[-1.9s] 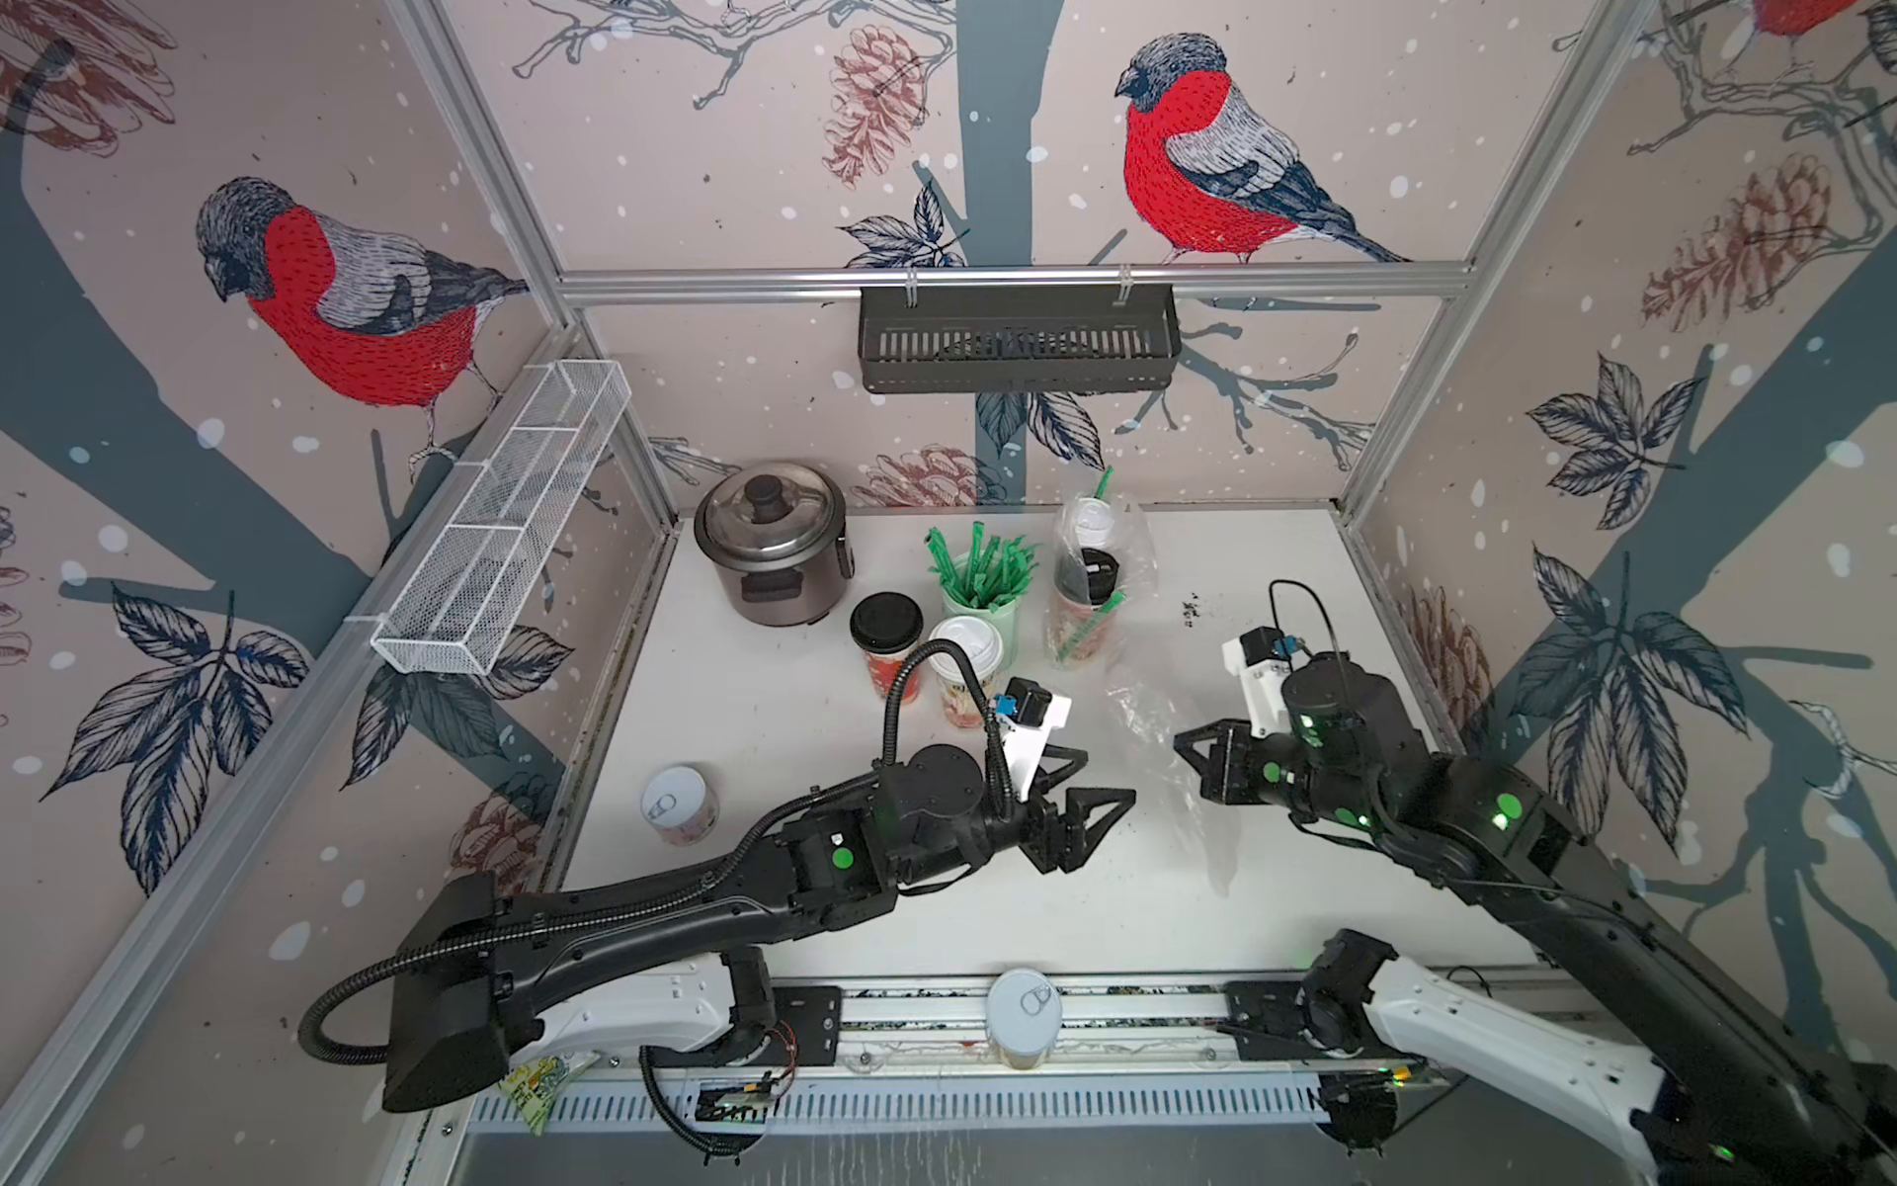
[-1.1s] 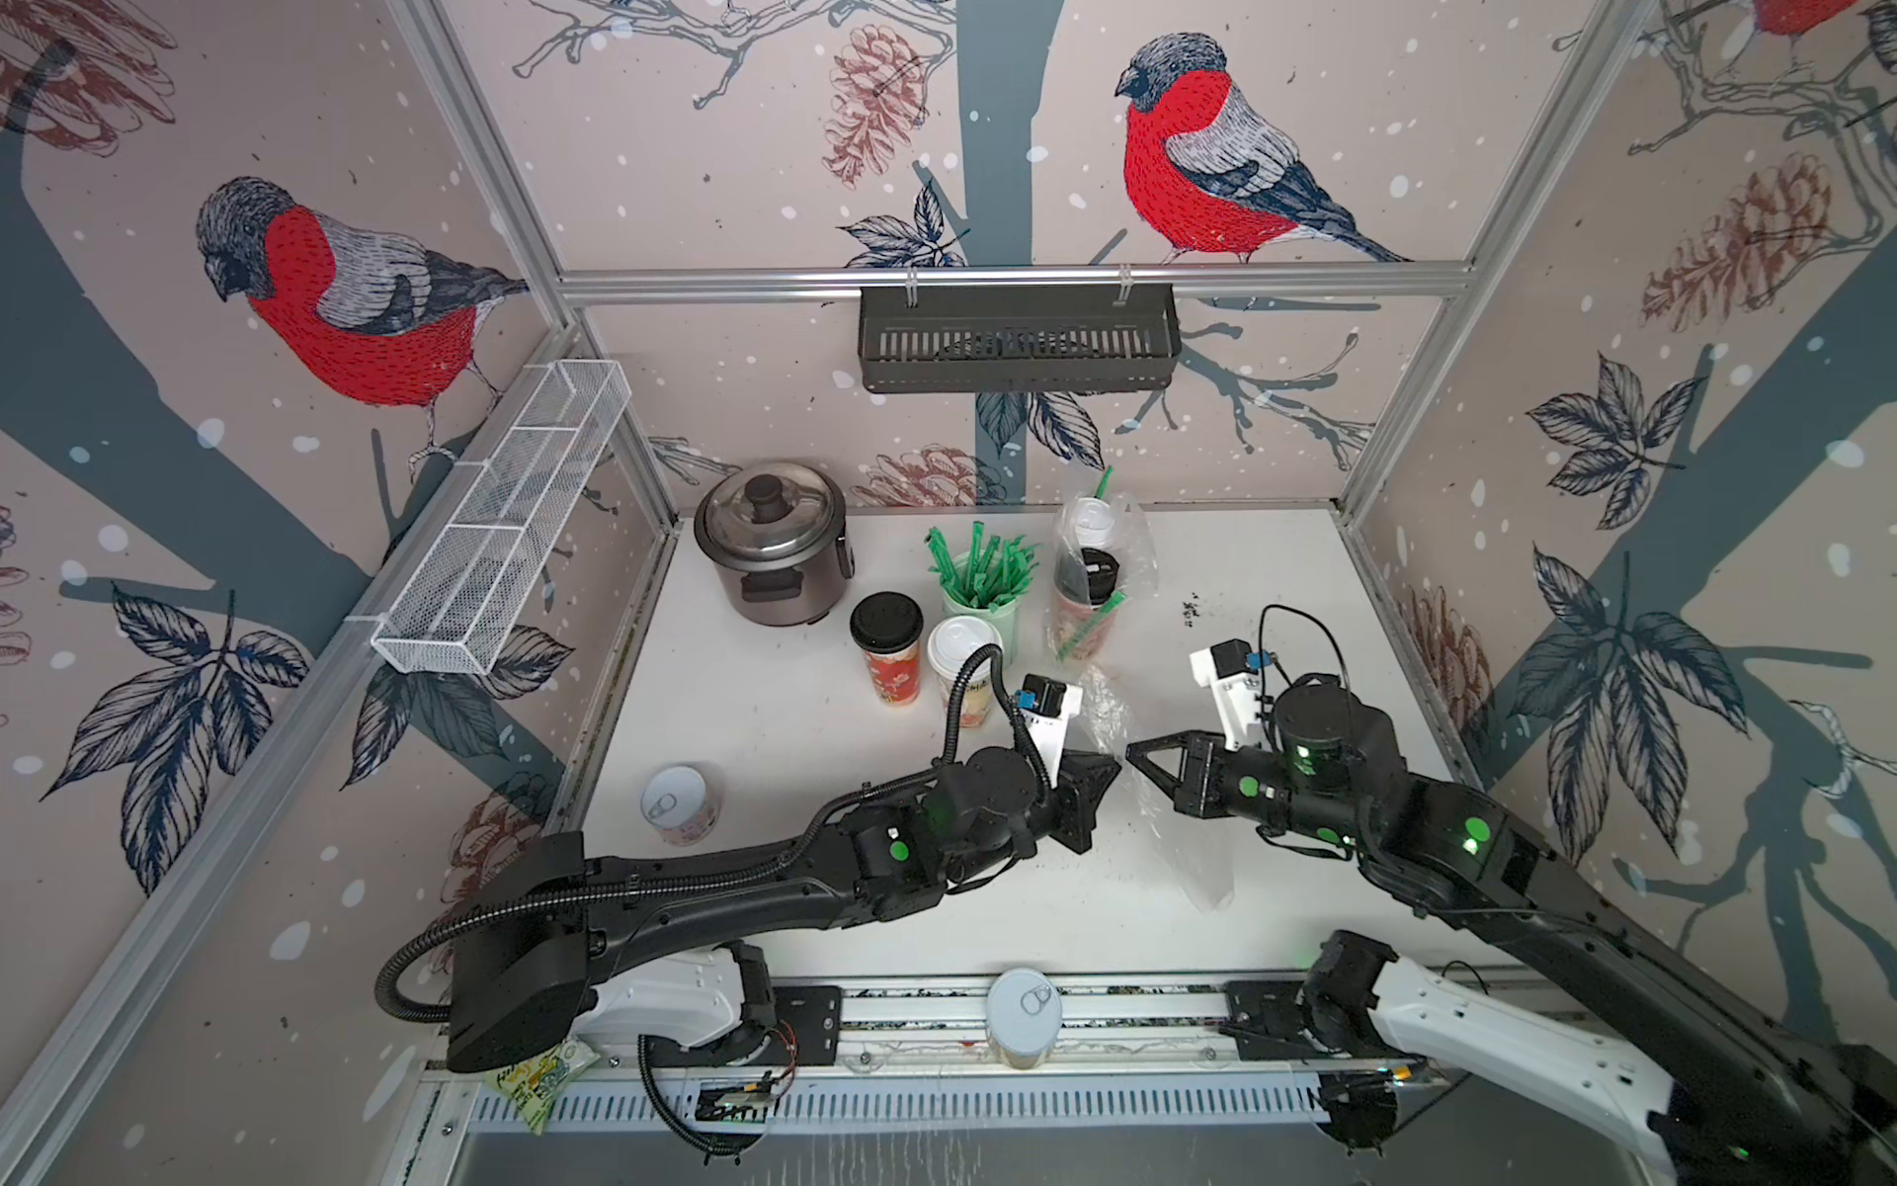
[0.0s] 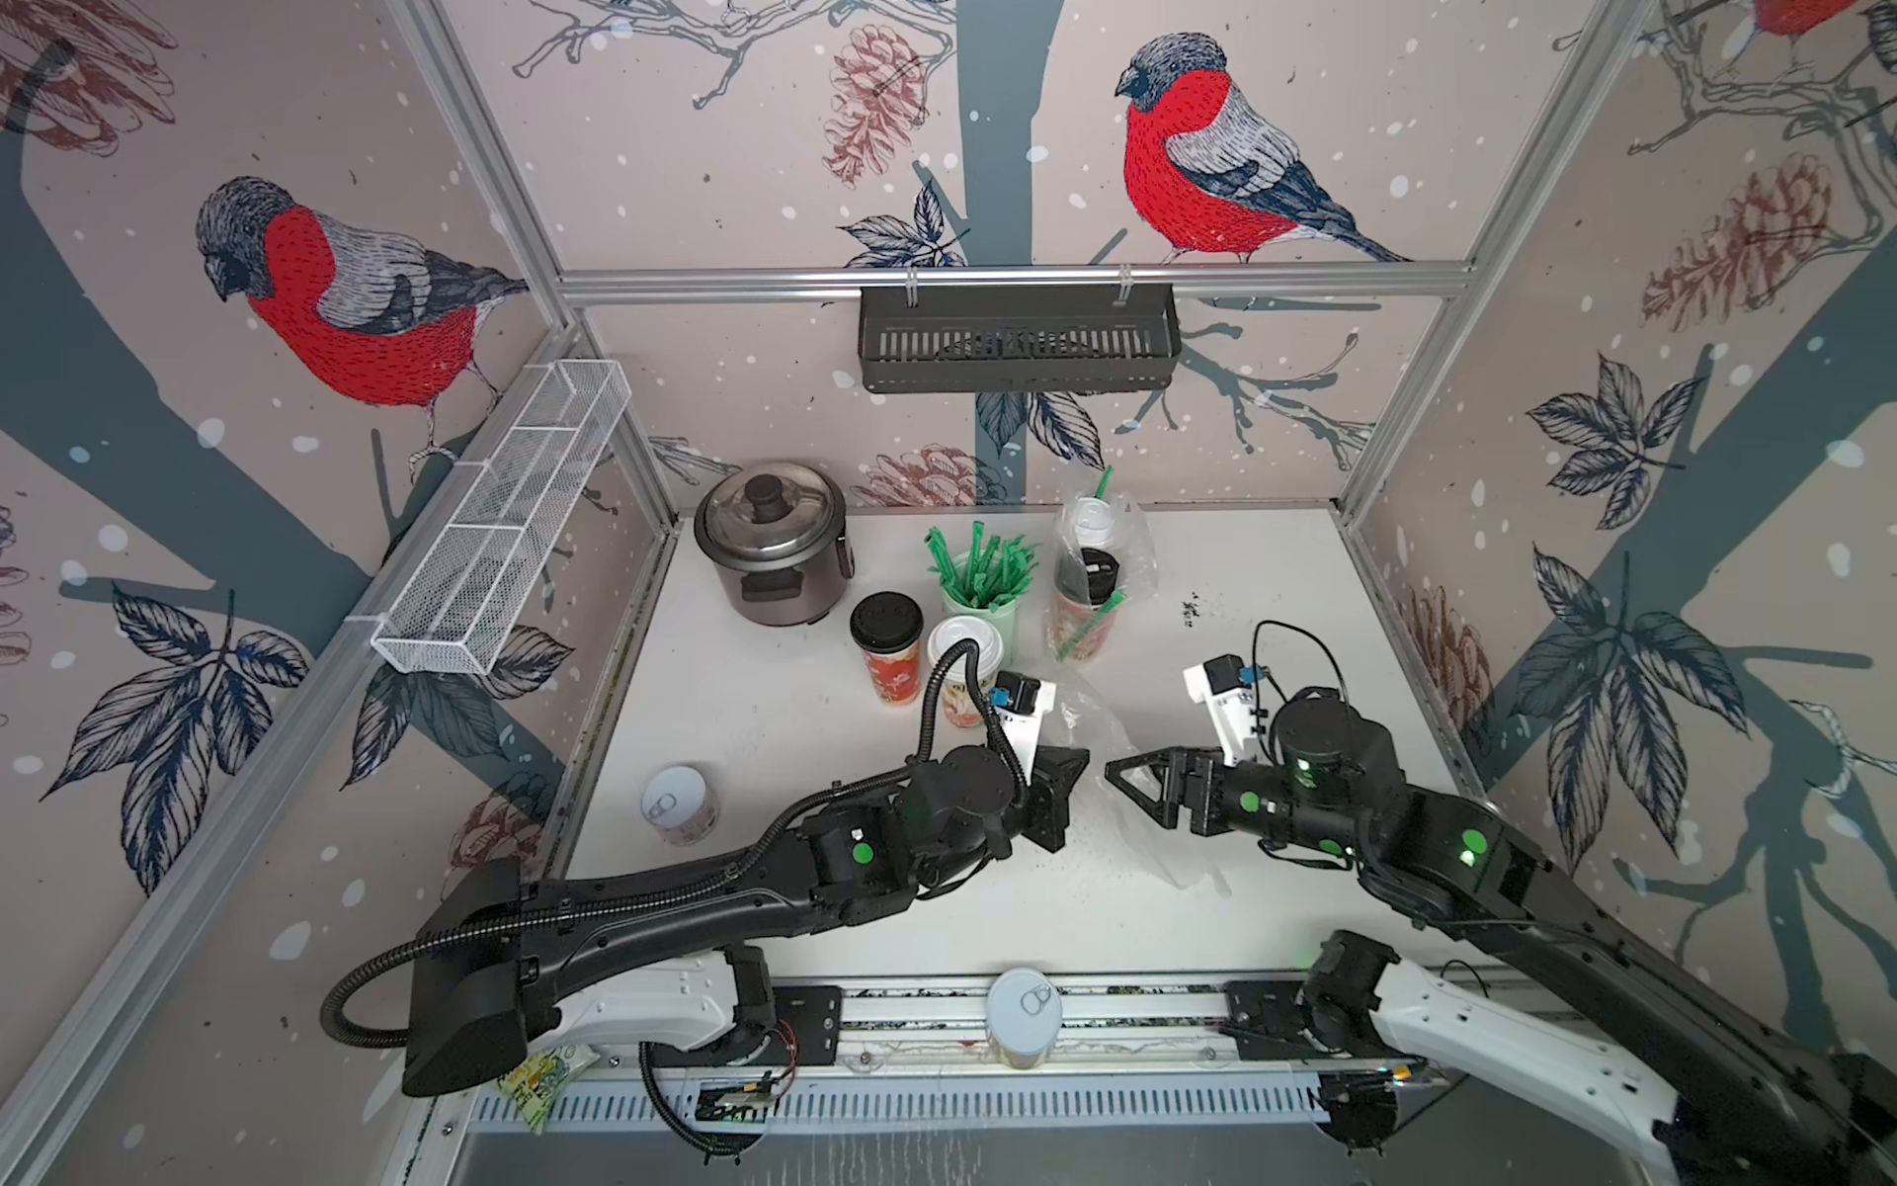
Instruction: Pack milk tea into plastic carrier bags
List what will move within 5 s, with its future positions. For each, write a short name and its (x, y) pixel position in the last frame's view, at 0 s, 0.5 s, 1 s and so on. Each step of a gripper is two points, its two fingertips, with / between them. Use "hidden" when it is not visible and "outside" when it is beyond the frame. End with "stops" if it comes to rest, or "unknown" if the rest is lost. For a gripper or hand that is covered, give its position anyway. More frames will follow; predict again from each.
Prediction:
clear plastic carrier bag: (1129, 786) (1106, 783) (1091, 786) (1084, 791) (1068, 796) (982, 807) (936, 802) (918, 796) stops
robot's left gripper: (1086, 754)/(1088, 755) (1072, 746)/(1074, 747) (1041, 747)/(1084, 770) (1077, 780)/(1079, 781) (1044, 761)/(1046, 762) (964, 763)/(965, 763) (918, 773)/(920, 774) (898, 770)/(905, 771) (891, 769)/(893, 770) stops
robot's right gripper: (1108, 769)/(1144, 769) (1125, 774)/(1127, 774) (1108, 772)/(1110, 771) (1106, 765)/(1108, 765) (1098, 771)/(1133, 765) (1077, 730)/(1130, 720) (1002, 659)/(1062, 637) (955, 661)/(1010, 632) (943, 665)/(996, 633) stops

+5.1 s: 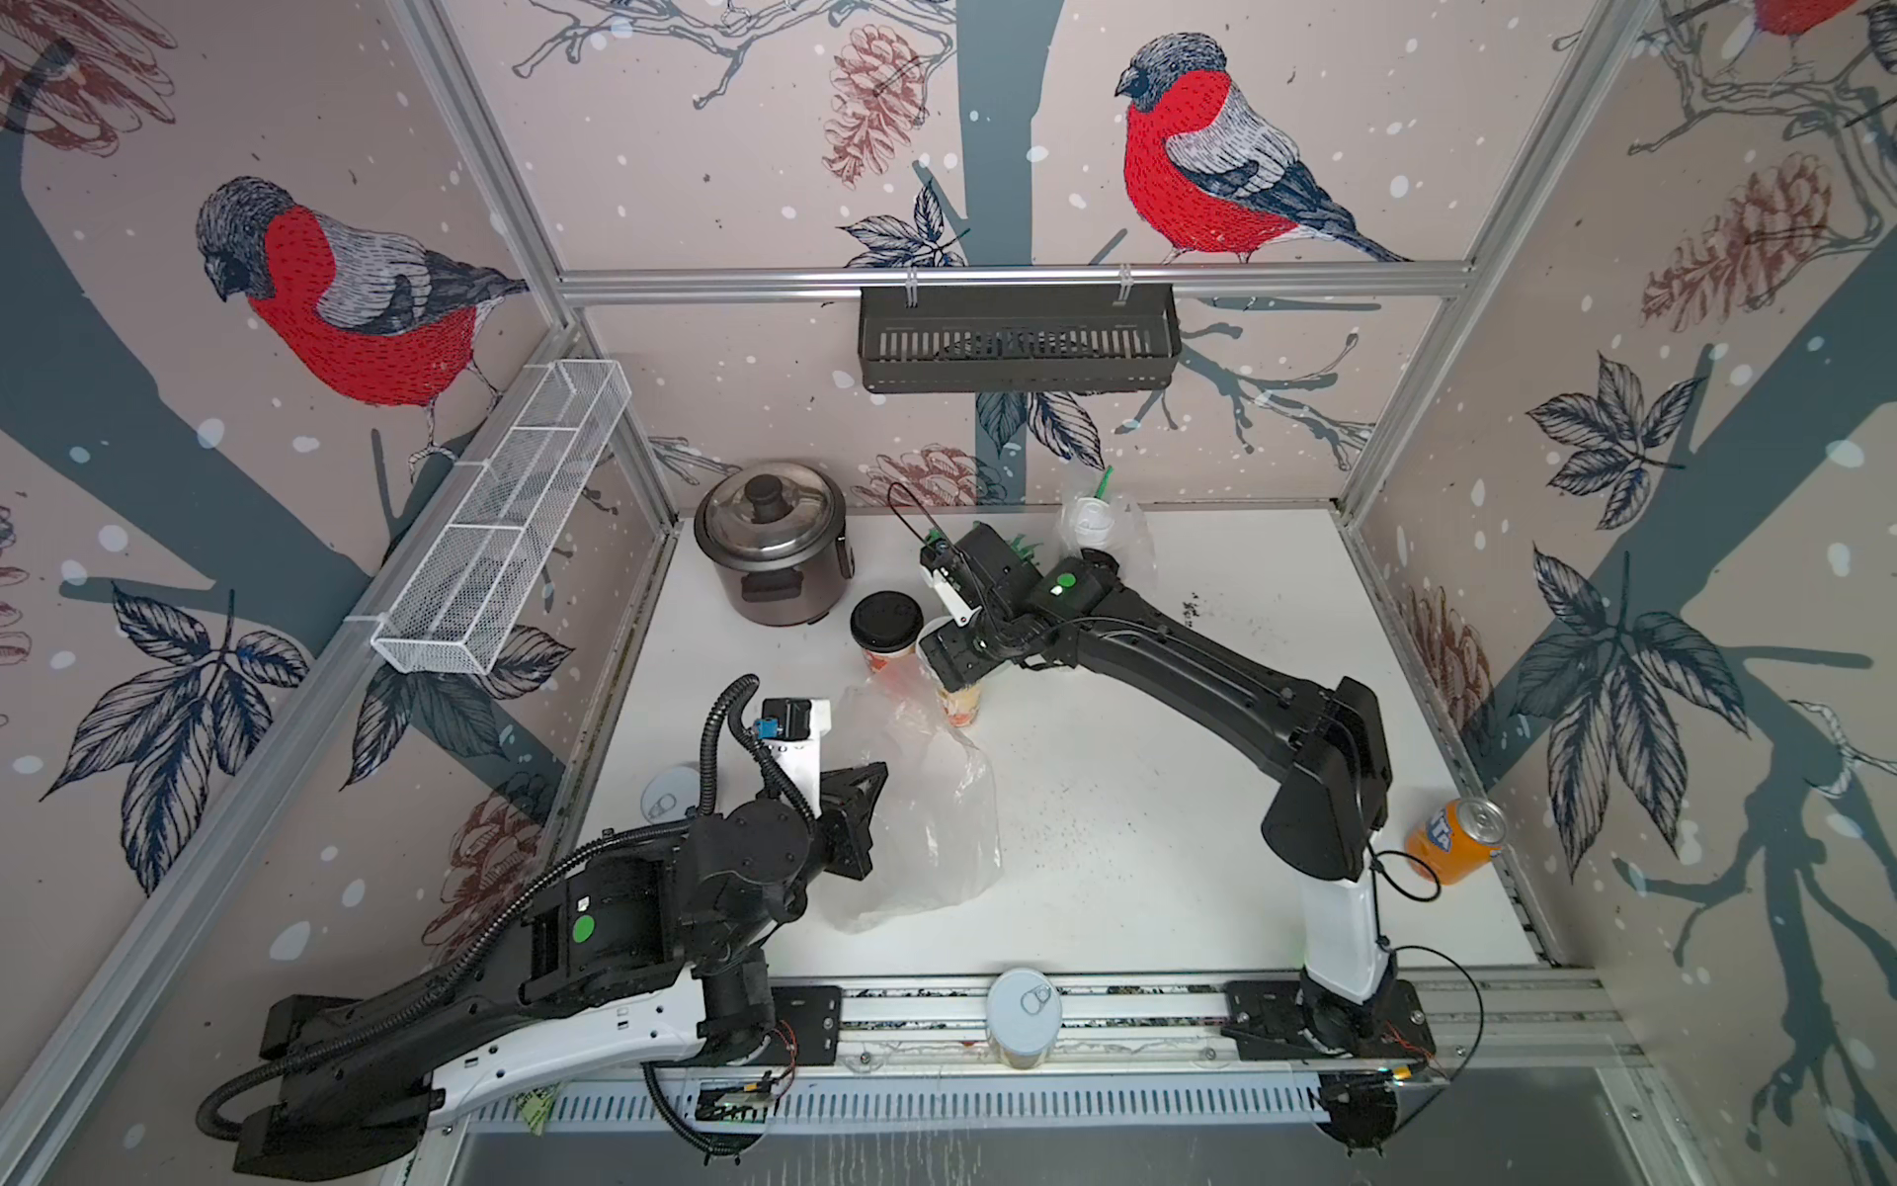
clear plastic carrier bag: (910, 795) (910, 795) (931, 795) (979, 790) (1020, 779) (1029, 768) (1029, 765) (1026, 744) (1013, 751) (1001, 748) (989, 738)
milk tea cup with white lid: (960, 670) (960, 670) (973, 662) (1027, 632) (1090, 612) (1118, 637) (1091, 712) (1070, 750) (1057, 748) (1036, 754) (1010, 766)
robot's left gripper: (884, 769)/(886, 769) (884, 769)/(885, 770) (899, 765)/(901, 765) (962, 754)/(964, 754) (1006, 740)/(1007, 740) (1004, 717)/(1006, 718) (999, 713)/(1001, 714) (999, 701)/(1001, 702) (994, 702)/(995, 702) (990, 694)/(991, 694) (980, 684)/(981, 684)
robot's right gripper: (932, 663)/(985, 628) (931, 663)/(976, 631) (946, 656)/(984, 629) (1028, 628)/(1071, 606) (1142, 586)/(1190, 565) (1163, 635)/(1205, 608) (1135, 705)/(1173, 678) (1106, 736)/(1142, 711) (1105, 738)/(1137, 717) (1082, 745)/(1110, 728) (1053, 760)/(1080, 742)

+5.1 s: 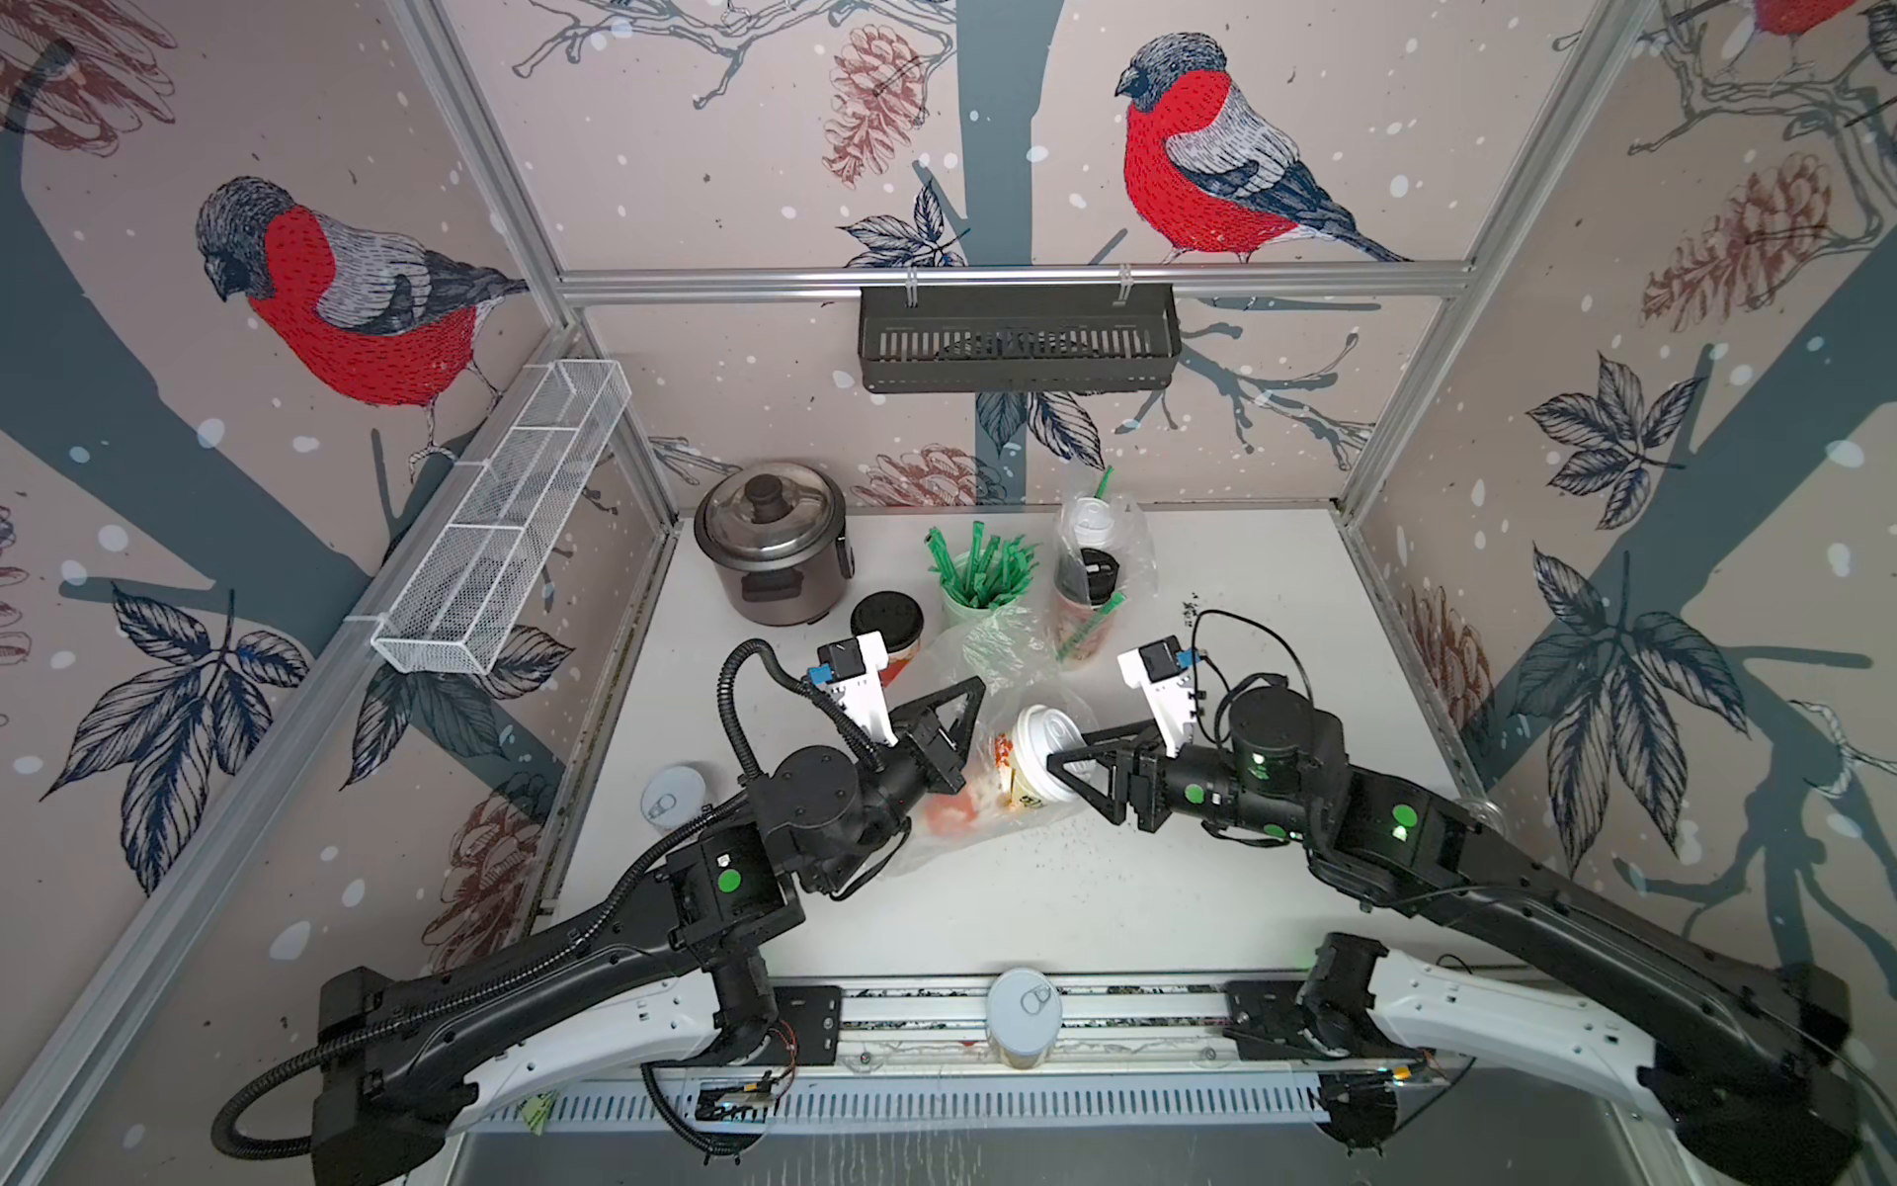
clear plastic carrier bag: (987, 735) (981, 732) (975, 729) (970, 729) (967, 729) (970, 781) (989, 796) (995, 789) stops
milk tea cup with white lid: (1005, 768) (987, 771) (952, 780) (939, 782) (932, 792) (971, 830) (1000, 842) stops
robot's left gripper: (979, 682)/(980, 682) (974, 676)/(975, 675) (976, 673)/(977, 673) (977, 675)/(978, 674) (976, 673)/(977, 673) (972, 690)/(972, 690) (957, 721)/(958, 721) (923, 743)/(924, 743) (913, 751)/(914, 751) (903, 761)/(904, 761) (909, 774)/(910, 774)
robot's right gripper: (1050, 760)/(1077, 744) (1031, 761)/(1059, 744) (989, 769)/(1017, 753) (963, 770)/(988, 753) (944, 777)/(972, 760) (996, 807)/(1036, 784) (995, 826)/(1040, 796) (966, 843)/(1026, 795) (960, 785)/(1028, 732) (893, 640)/(958, 597) (863, 620)/(918, 582)

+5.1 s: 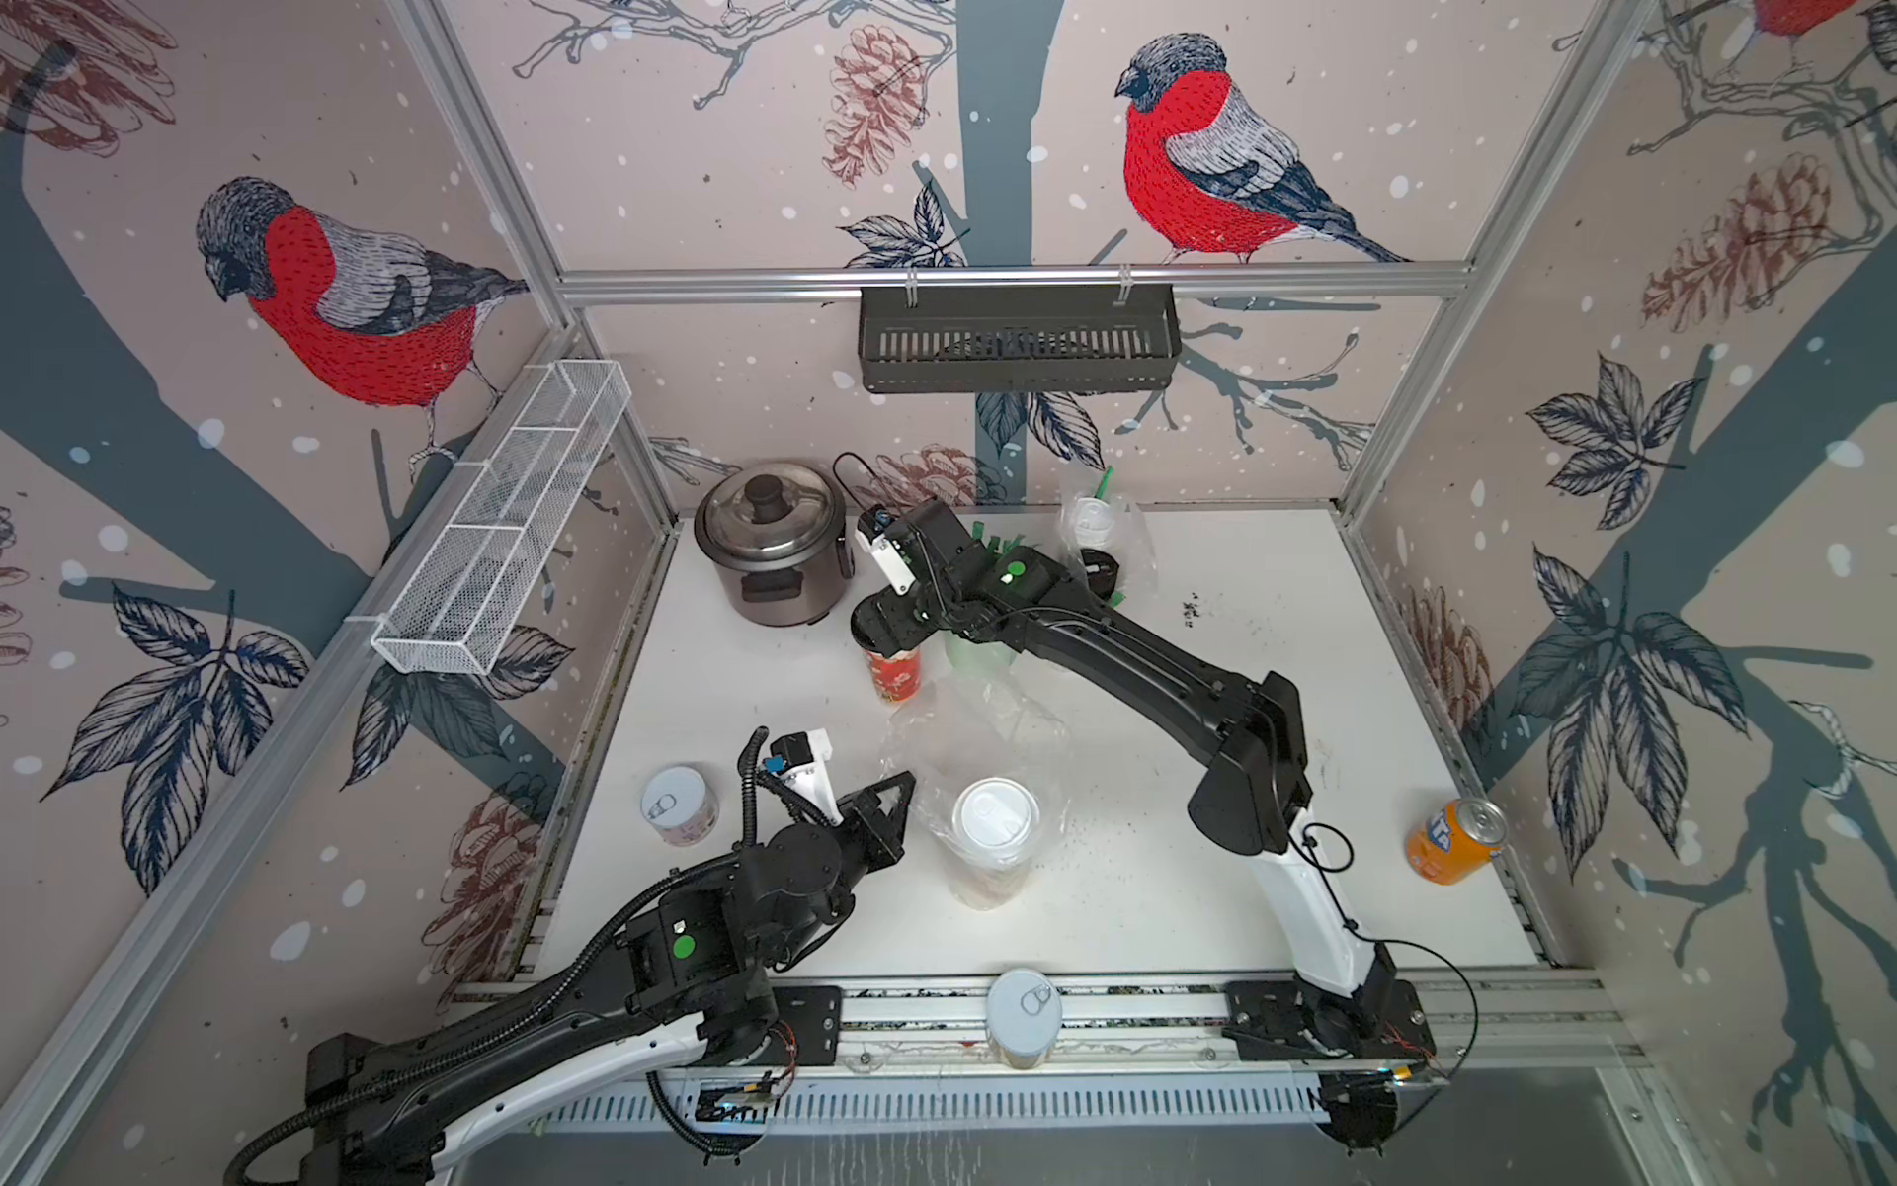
red milk tea cup with black lid: (889, 646) (889, 646) (890, 641) (892, 629) (916, 615) (972, 621) (989, 688) (964, 692) (952, 723) (952, 748) (952, 753)
robot's right gripper: (861, 624)/(915, 585) (859, 631)/(910, 595) (861, 624)/(906, 593) (867, 611)/(907, 582) (883, 563)/(928, 532) (980, 610)/(1027, 566) (992, 677)/(1037, 634) (952, 677)/(998, 638) (930, 710)/(972, 671) (925, 738)/(966, 700) (917, 696)/(973, 649)

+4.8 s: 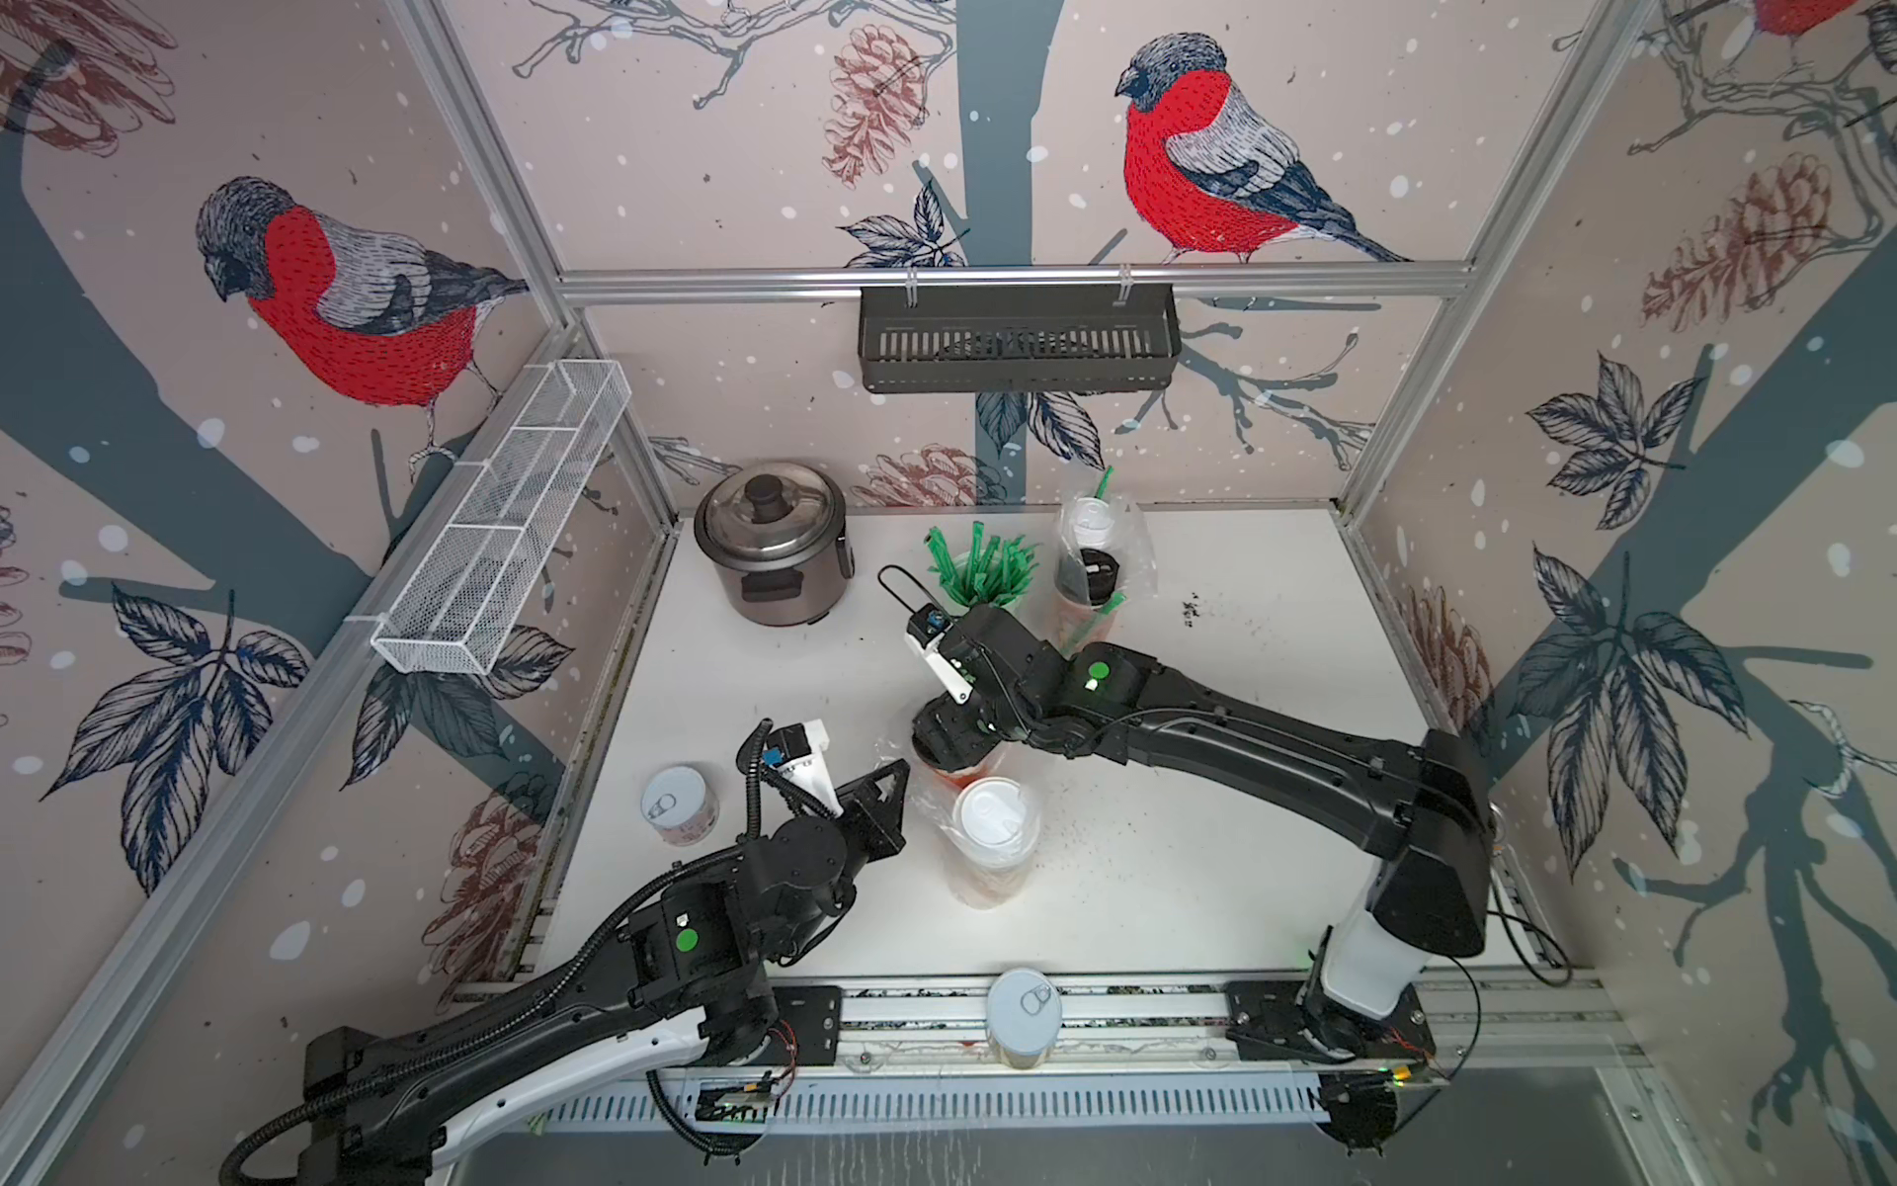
green straw: (1002, 596) (1002, 596) (1002, 596) (1002, 596) (1002, 596) (1002, 596) (1002, 596) (1002, 595) (1006, 586) (1021, 578) (1035, 615)
green straw: (996, 587) (996, 587) (996, 587) (996, 587) (996, 587) (996, 587) (996, 587) (996, 587) (1003, 580) (1019, 568) (1049, 596)
robot's right gripper: (918, 731)/(968, 686) (993, 607)/(1038, 582) (1030, 598)/(1067, 585) (1011, 591)/(1047, 582) (1010, 584)/(1029, 580) (1006, 577)/(1028, 572) (1004, 593)/(1021, 589) (1010, 596)/(1012, 595) (1019, 569)/(1021, 568) (1058, 539)/(1060, 538) (1095, 590)/(1096, 589)

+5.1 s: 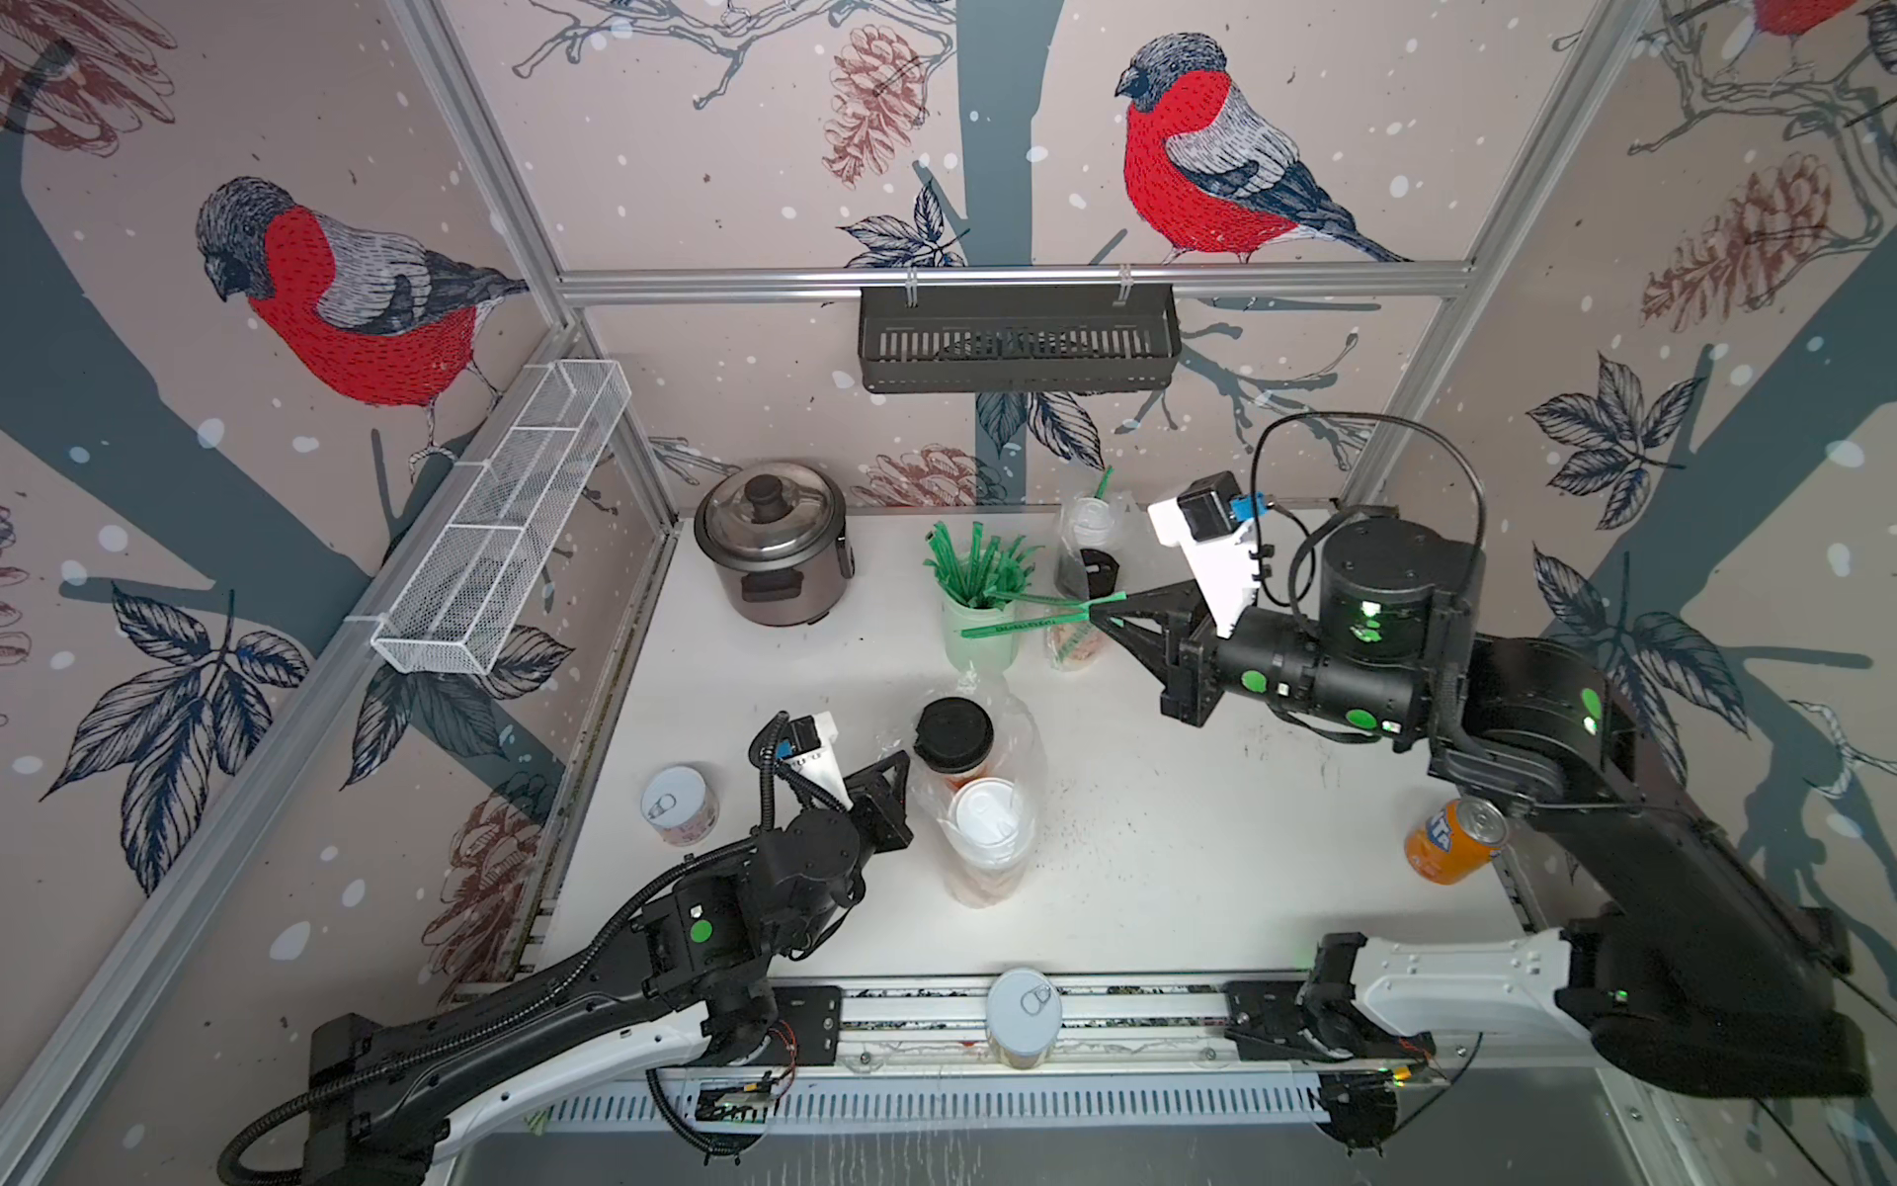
green straw: (1037, 623) (1026, 725) (1020, 786) (1014, 798) (1005, 792) (1011, 804) (1011, 804) (1011, 804) (1011, 804) (994, 799) (981, 795)
green straw: (1055, 602) (1037, 702) (1029, 771) (1014, 792) (1008, 789) (1014, 798) (1014, 798) (1014, 798) (1014, 798) (997, 793) (984, 789)
robot's right gripper: (1091, 615)/(1092, 613) (1064, 739)/(1066, 736) (1054, 775)/(1055, 773) (1025, 798)/(1027, 796) (1011, 789)/(1013, 787) (1010, 759)/(1018, 746) (1063, 761)/(1084, 724) (1047, 914)/(1076, 851) (1049, 820)/(1077, 796) (1016, 794)/(1025, 785) (982, 748)/(984, 746)

